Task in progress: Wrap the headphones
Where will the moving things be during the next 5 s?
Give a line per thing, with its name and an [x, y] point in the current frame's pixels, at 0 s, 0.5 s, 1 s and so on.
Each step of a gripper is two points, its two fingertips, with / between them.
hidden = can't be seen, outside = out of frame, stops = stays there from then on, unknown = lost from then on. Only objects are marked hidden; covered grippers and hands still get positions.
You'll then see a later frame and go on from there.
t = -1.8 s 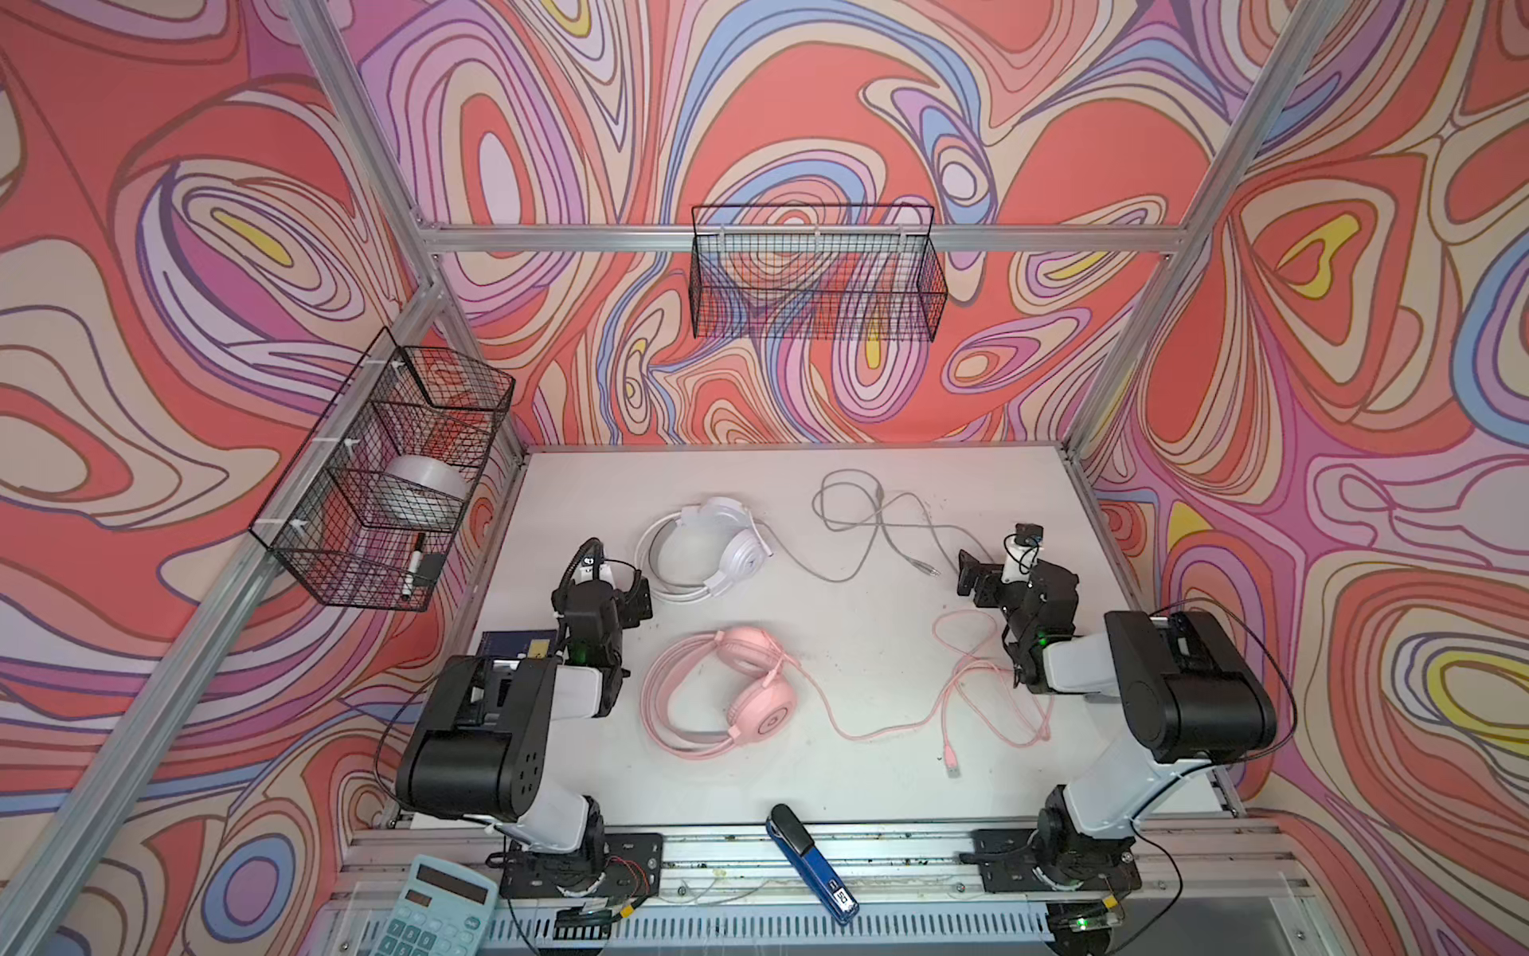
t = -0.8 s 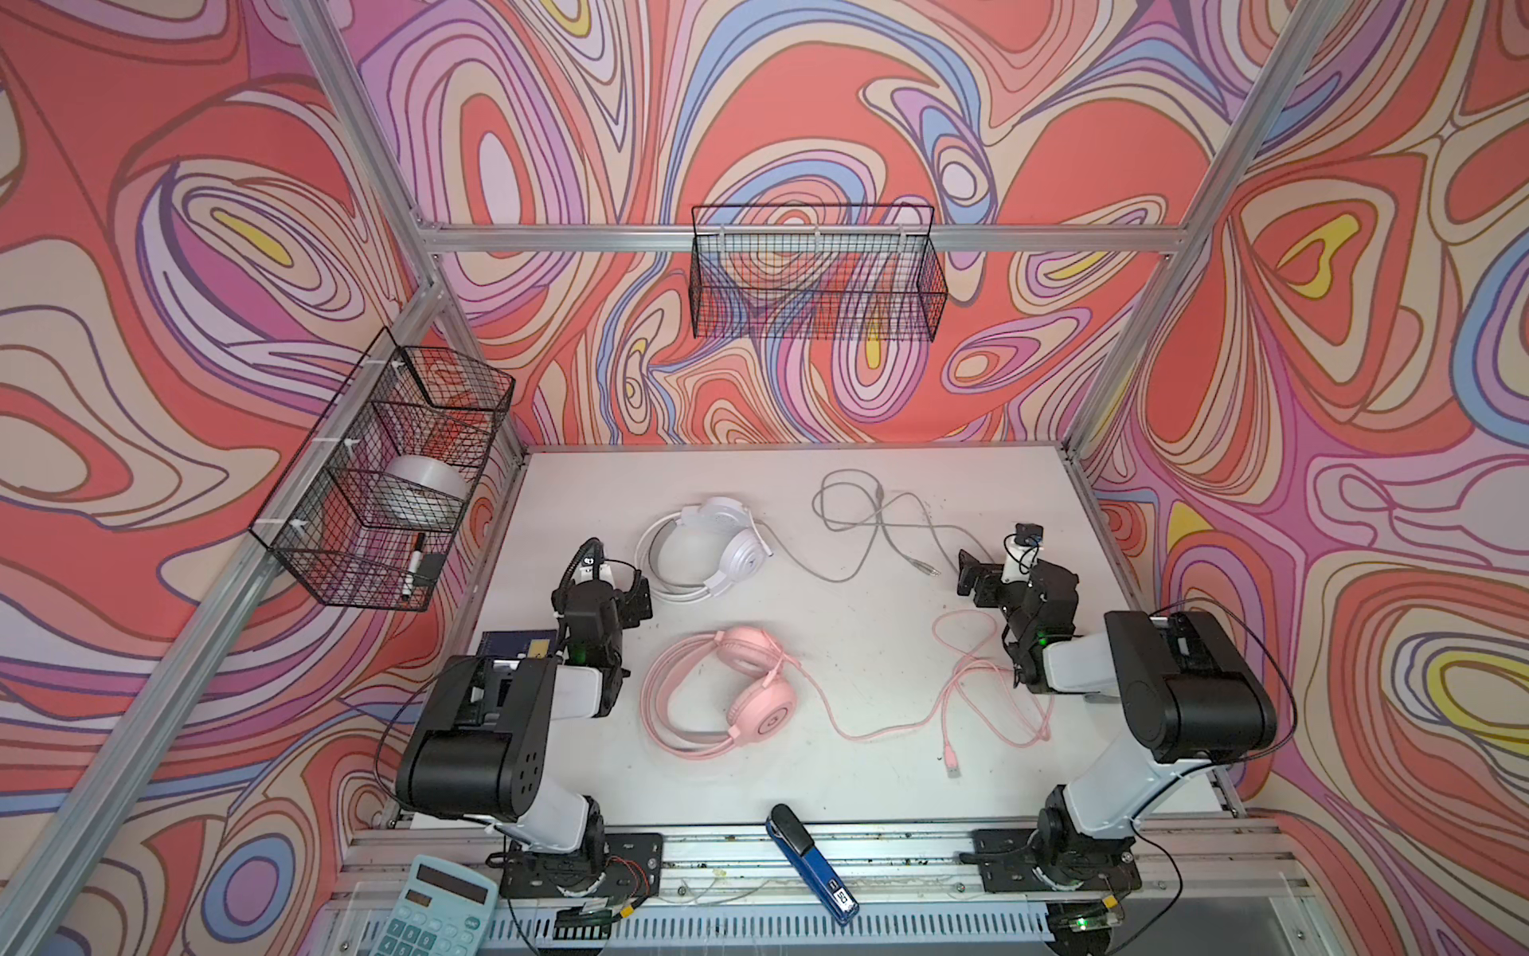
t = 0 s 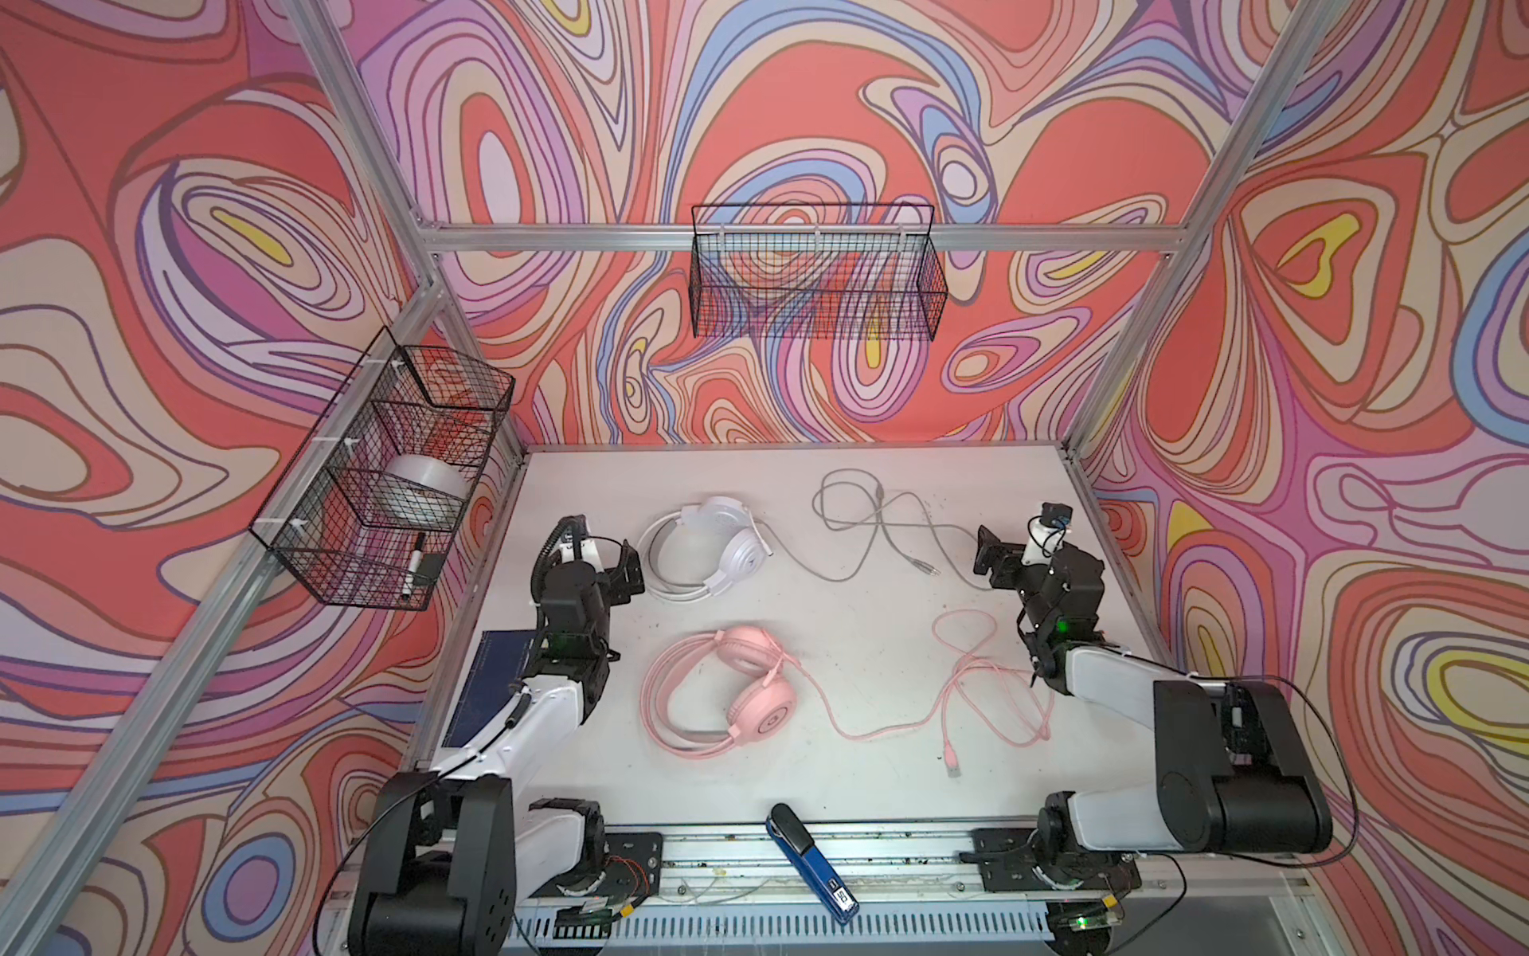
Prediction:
pink wired headphones: [726, 691] [726, 691] [726, 691] [726, 691] [726, 691] [726, 691] [726, 691] [726, 691] [731, 680] [739, 654] [747, 611]
robot's left gripper: [563, 553]/[626, 545] [558, 550]/[624, 531] [586, 664]/[647, 633] [614, 740]/[674, 705] [632, 753]/[684, 720] [643, 749]/[683, 724] [647, 746]/[681, 724] [646, 742]/[676, 725] [648, 727]/[661, 720] [660, 679]/[663, 677] [662, 629]/[665, 628]
robot's right gripper: [981, 530]/[1037, 535] [992, 524]/[1049, 536] [964, 555]/[1018, 564] [934, 563]/[987, 564] [914, 568]/[967, 567] [914, 573]/[968, 574] [915, 575]/[970, 575] [915, 585]/[970, 585] [919, 589]/[975, 586] [913, 585]/[969, 580] [887, 616]/[936, 595]

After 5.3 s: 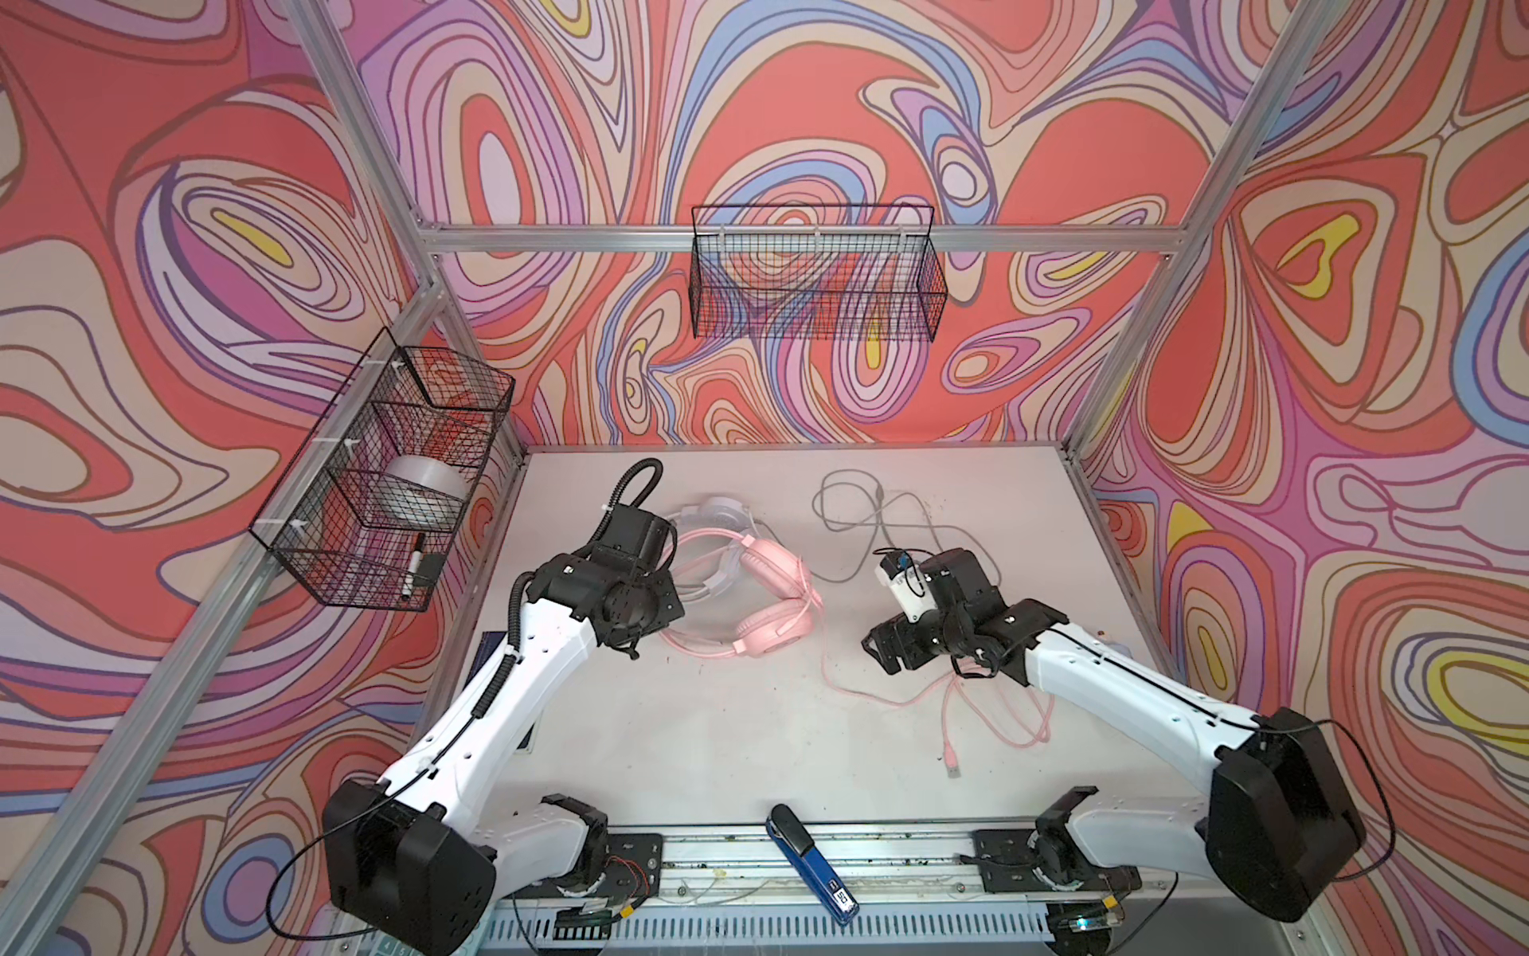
pink wired headphones: [745, 593] [729, 566] [718, 562] [712, 562] [712, 562] [712, 564] [713, 568] [716, 575] [722, 583] [732, 591] [742, 598]
robot's left gripper: [656, 614]/[659, 612] [639, 589]/[642, 588] [628, 587]/[630, 586] [624, 587]/[627, 586] [625, 590]/[628, 589] [626, 593]/[629, 591] [625, 596]/[628, 595] [625, 602]/[628, 601] [635, 599]/[637, 598] [650, 596]/[653, 596] [659, 603]/[662, 602]
robot's right gripper: [865, 643]/[908, 619] [846, 673]/[885, 647] [834, 662]/[870, 645] [833, 663]/[854, 655] [842, 669]/[844, 668] [844, 669]/[846, 667] [828, 668]/[829, 666] [810, 665]/[810, 663] [860, 632]/[861, 629] [883, 575]/[885, 572] [843, 539]/[845, 536]

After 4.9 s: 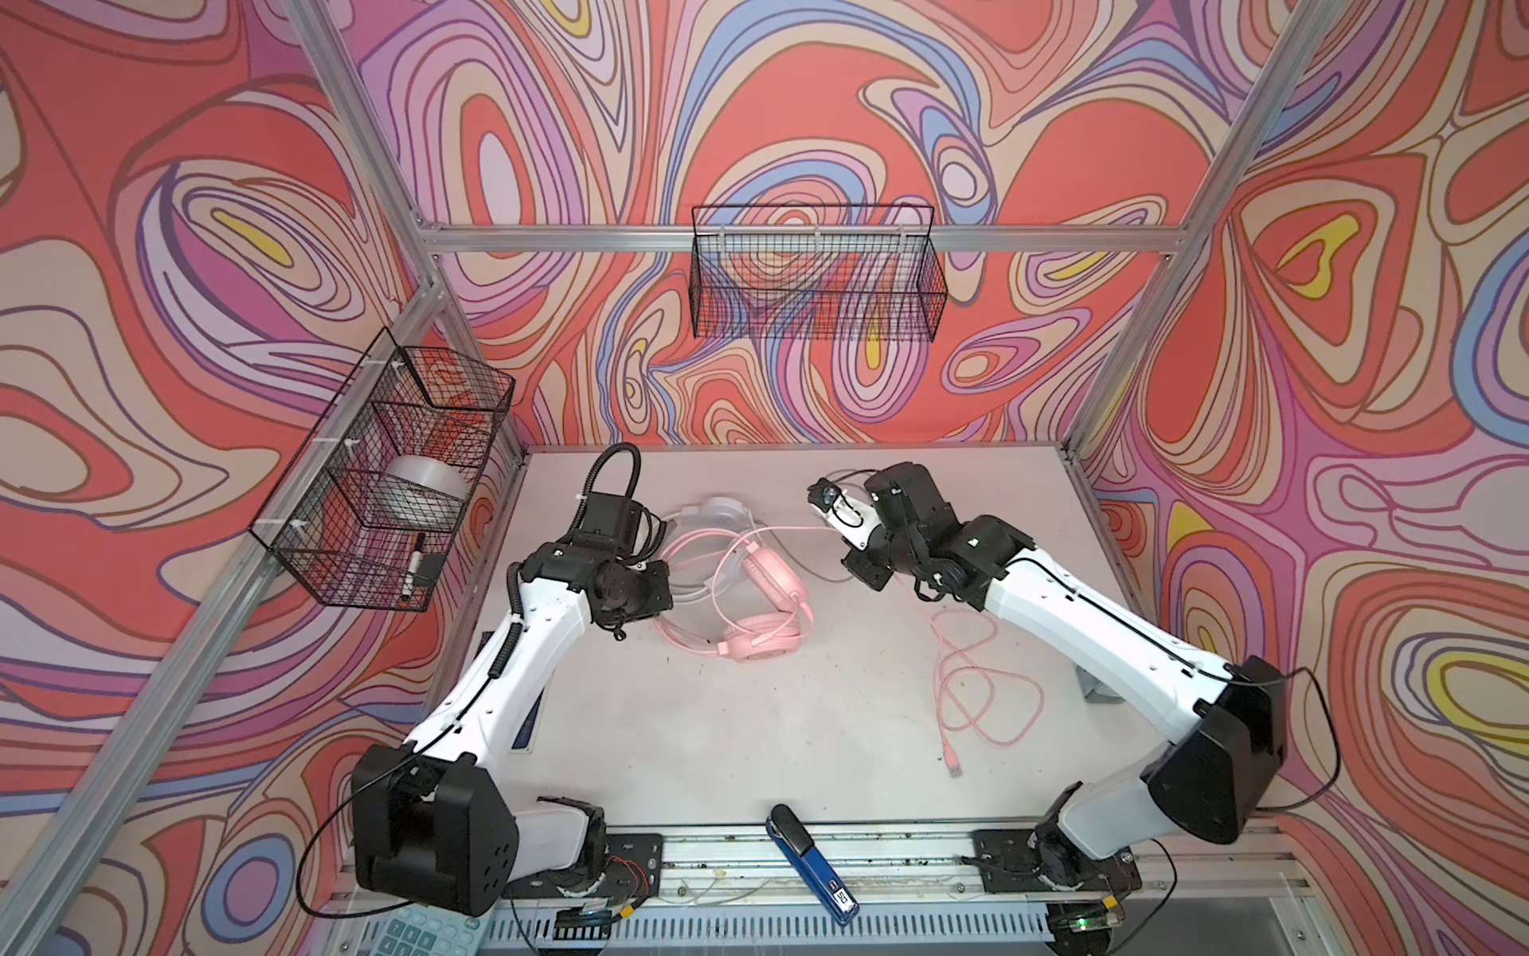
pink wired headphones: [741, 597] [748, 602] [745, 588] [744, 569] [744, 546] [745, 535] [744, 535] [743, 535] [739, 535] [732, 533] [722, 545]
robot's left gripper: [658, 601]/[661, 600] [667, 604]/[670, 604] [669, 600]/[672, 599] [668, 596]/[670, 594] [670, 560]/[673, 558] [669, 554]/[672, 553] [668, 557]/[670, 555] [667, 557]/[669, 555] [668, 556]/[670, 555] [659, 557]/[662, 555] [647, 576]/[649, 574]
robot's right gripper: [846, 539]/[848, 536] [820, 551]/[822, 550] [811, 560]/[824, 552] [844, 603]/[869, 594] [858, 624]/[885, 617] [861, 647]/[888, 642] [863, 636]/[891, 631] [879, 663]/[903, 662] [889, 671]/[891, 670] [845, 683]/[847, 682] [811, 679]/[812, 677]

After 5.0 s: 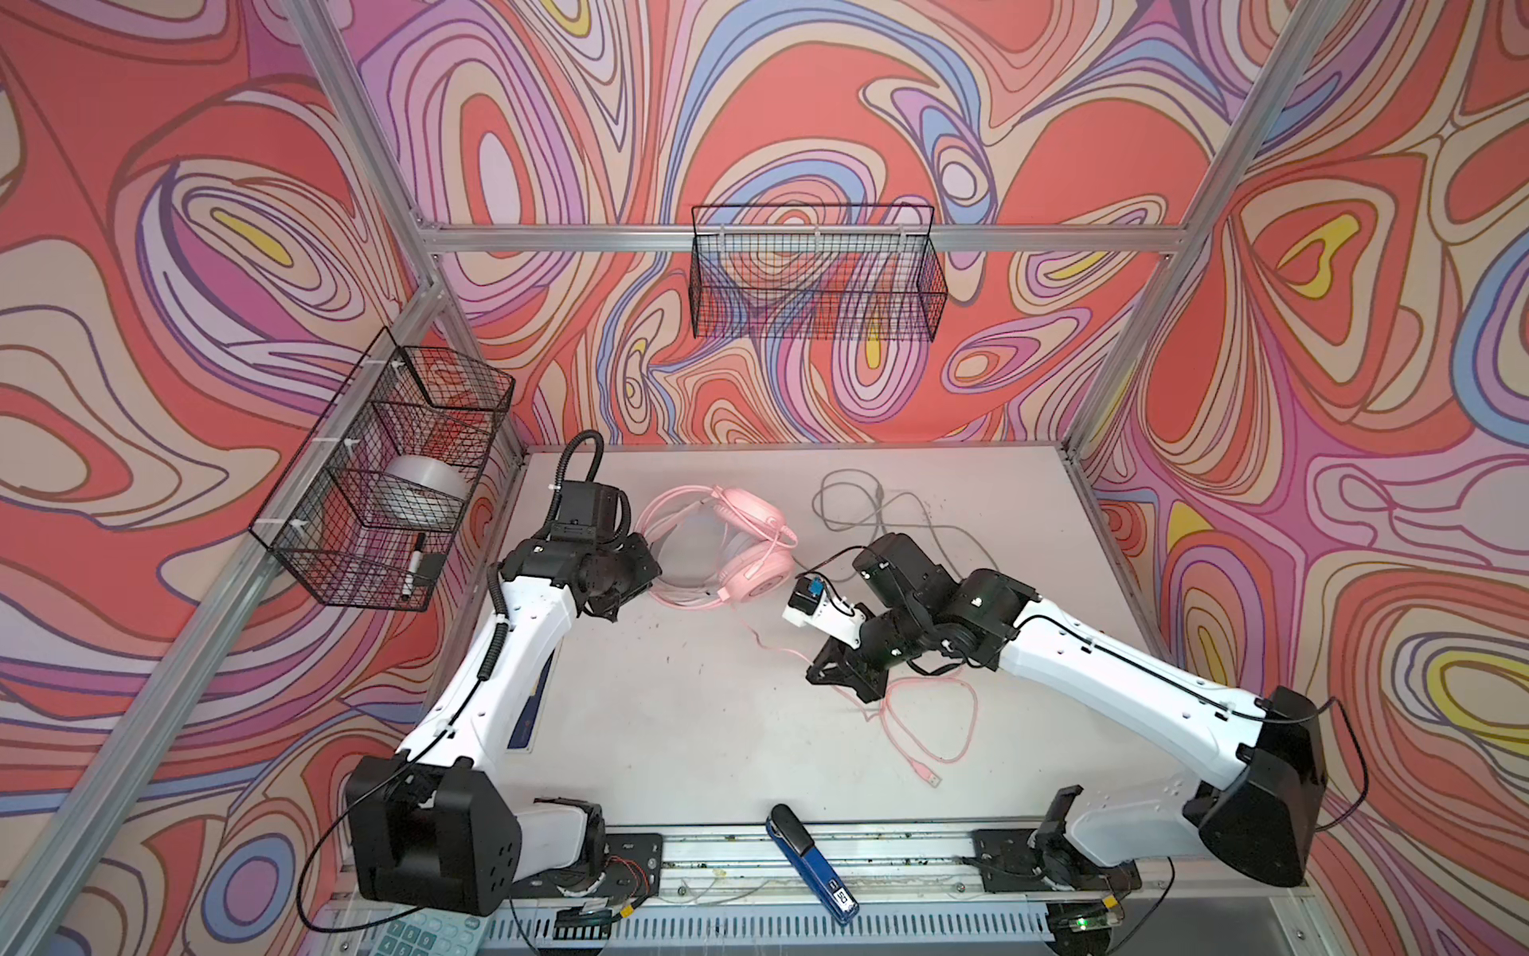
pink wired headphones: [722, 545] [714, 562] [717, 588] [726, 605] [733, 614] [743, 612] stops
robot's left gripper: [647, 576]/[649, 574] [640, 588]/[643, 587] [642, 605]/[644, 604] [647, 610]/[650, 610] [650, 611]/[653, 611] [661, 608]/[663, 608] stops
robot's right gripper: [811, 679]/[812, 677] [781, 664]/[781, 661] [761, 639]/[762, 636] [781, 579]/[782, 576] [782, 532]/[783, 530] [784, 538]/[786, 535] [801, 566]/[812, 559] [817, 578]/[836, 571] [846, 595]/[872, 585] [863, 625]/[888, 617] [855, 628]/[875, 613]

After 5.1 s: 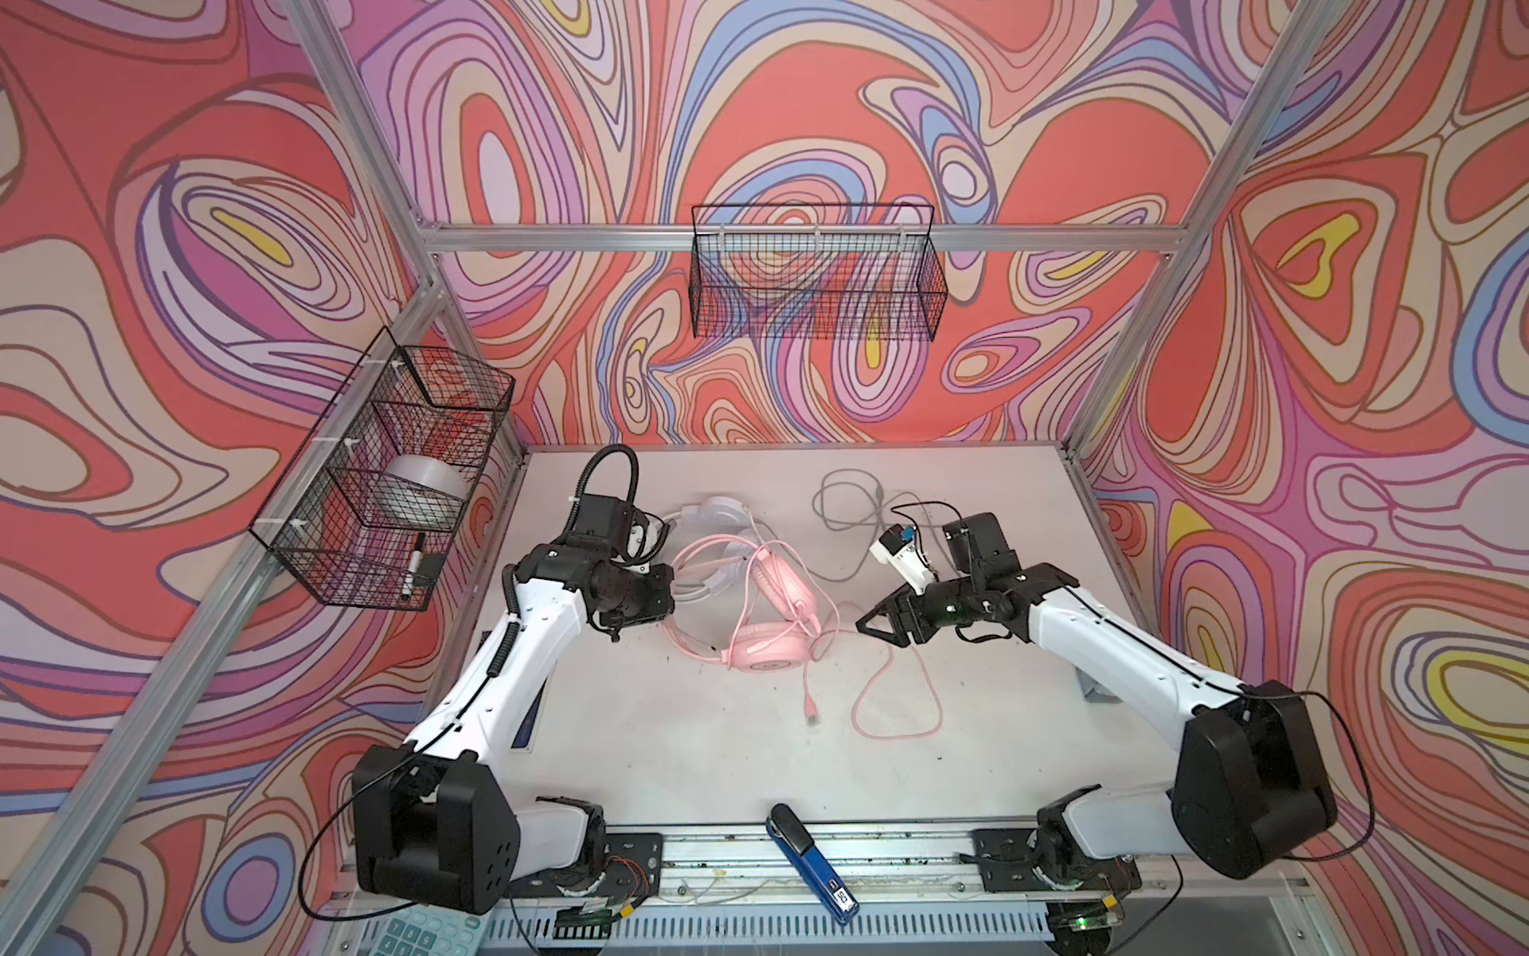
pink wired headphones: [753, 605] [753, 605] [753, 605] [753, 605] [753, 605] [752, 605] [750, 609] [748, 611] [749, 610] [752, 594] [755, 569]
robot's left gripper: [670, 606]/[673, 605] [670, 606]/[673, 605] [671, 607]/[674, 607] [671, 607]/[674, 607] [671, 607]/[674, 607] [671, 608]/[673, 608] [670, 612]/[673, 612] [668, 616]/[671, 616] [669, 615]/[672, 614] [675, 601]/[678, 600] [678, 574]/[681, 574]
robot's right gripper: [858, 627]/[877, 612] [874, 619]/[895, 611] [848, 637]/[868, 627] [844, 638]/[857, 631] [849, 640]/[850, 640] [848, 622]/[849, 622] [884, 573]/[885, 572] [938, 566]/[939, 566] [956, 598]/[968, 601] [919, 600]/[941, 600] [866, 611]/[888, 607]

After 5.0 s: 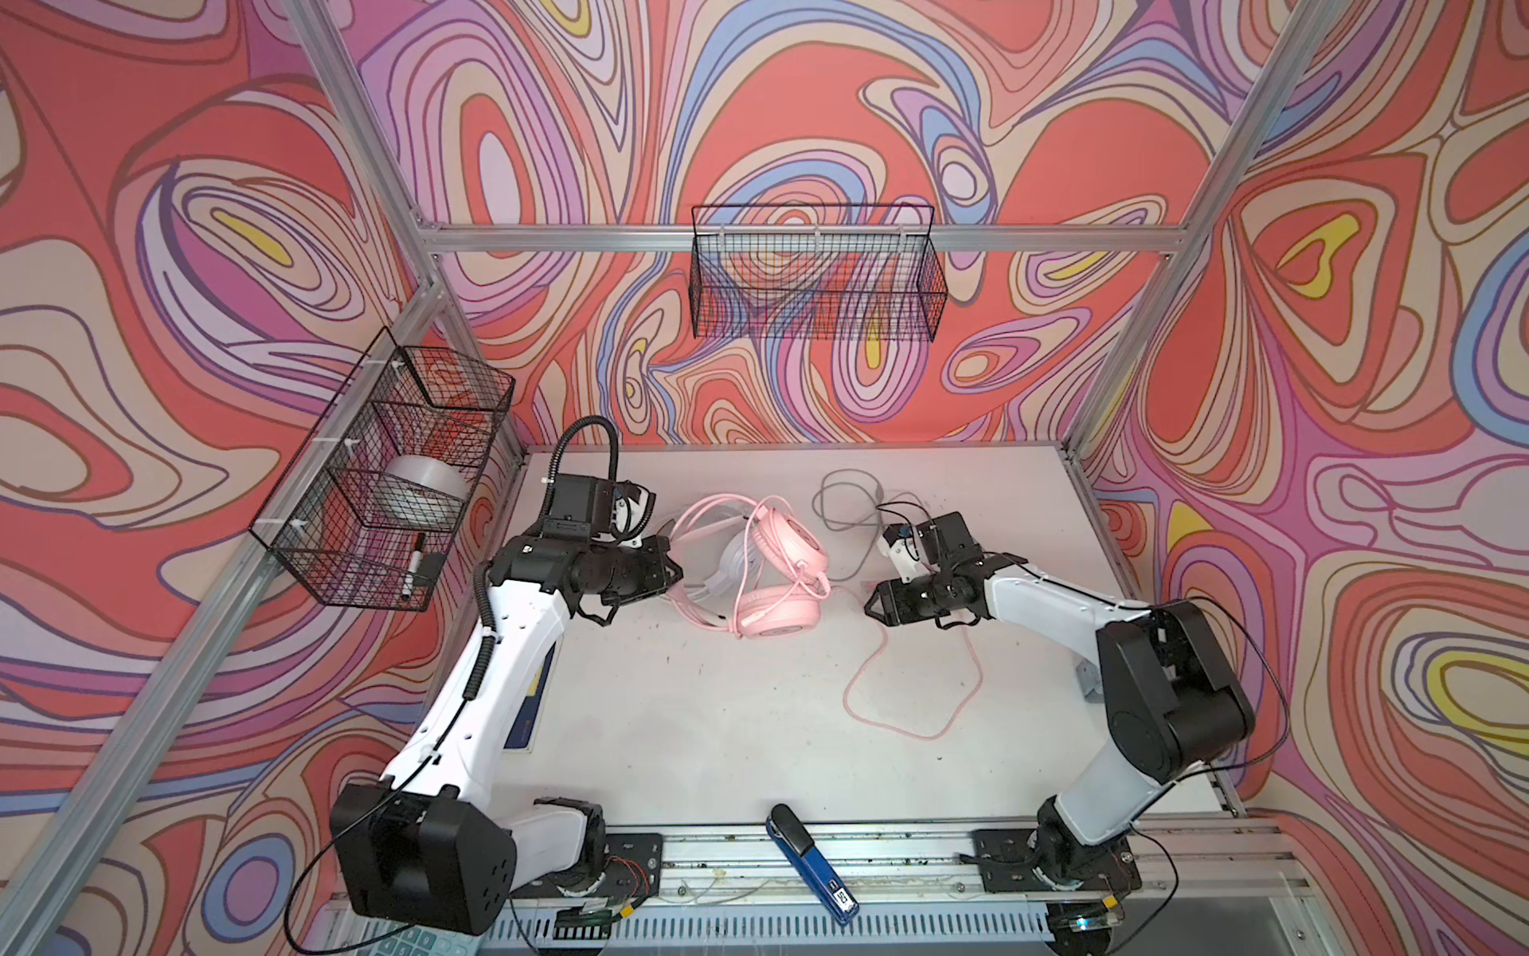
robot's right gripper: [866, 611]/[888, 607] [840, 598]/[865, 590] [826, 598]/[848, 579] [826, 596]/[845, 580] [834, 596]/[847, 587] [844, 600]/[848, 597] [854, 606]/[864, 599] [867, 623]/[882, 614] [874, 645]/[893, 640] [886, 649]/[891, 647] [894, 630]/[896, 629]

